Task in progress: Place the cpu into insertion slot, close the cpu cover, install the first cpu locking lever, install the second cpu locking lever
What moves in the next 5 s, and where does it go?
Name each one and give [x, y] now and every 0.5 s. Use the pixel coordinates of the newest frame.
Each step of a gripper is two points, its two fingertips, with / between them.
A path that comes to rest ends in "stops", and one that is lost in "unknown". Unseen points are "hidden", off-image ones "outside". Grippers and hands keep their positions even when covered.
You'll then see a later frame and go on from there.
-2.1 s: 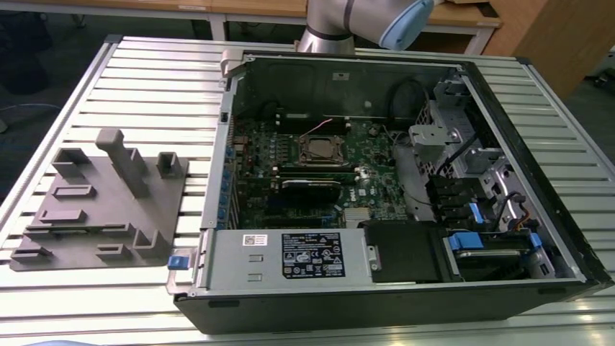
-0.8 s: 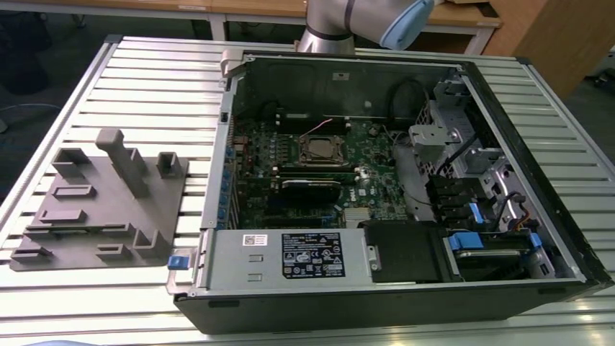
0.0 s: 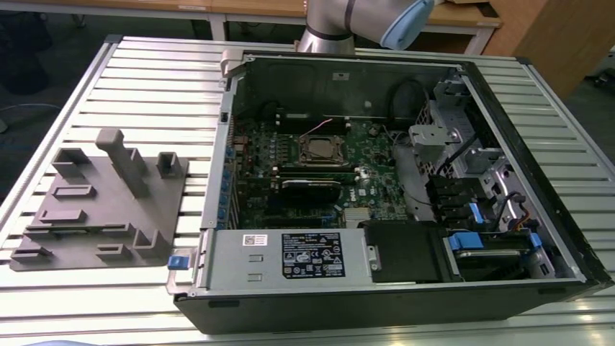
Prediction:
gripper: outside outside outside outside outside outside outside [336, 1]/[336, 1] stops

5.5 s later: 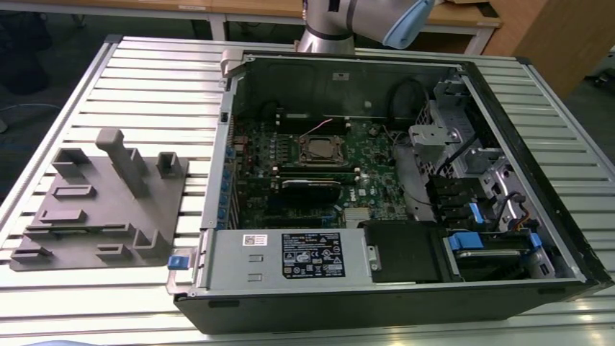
gripper: [335, 7]/[335, 7] [335, 7]/[335, 7] [335, 7]/[335, 7] [335, 8]/[335, 8] [334, 14]/[334, 14] [333, 20]/[333, 20] [333, 25]/[332, 25] [333, 25]/[332, 25] [332, 28]/[332, 28] [331, 34]/[331, 34] [331, 42]/[331, 42]

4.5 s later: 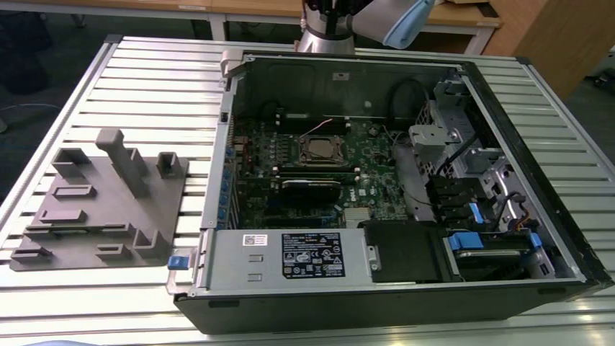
gripper: [331, 34]/[331, 34] [331, 42]/[331, 42] [331, 44]/[330, 44] [331, 45]/[330, 45] [331, 45]/[330, 45] [330, 47]/[330, 47] [330, 52]/[329, 52] [329, 57]/[329, 57] [328, 62]/[328, 62] [327, 67]/[327, 67] [327, 71]/[327, 71]

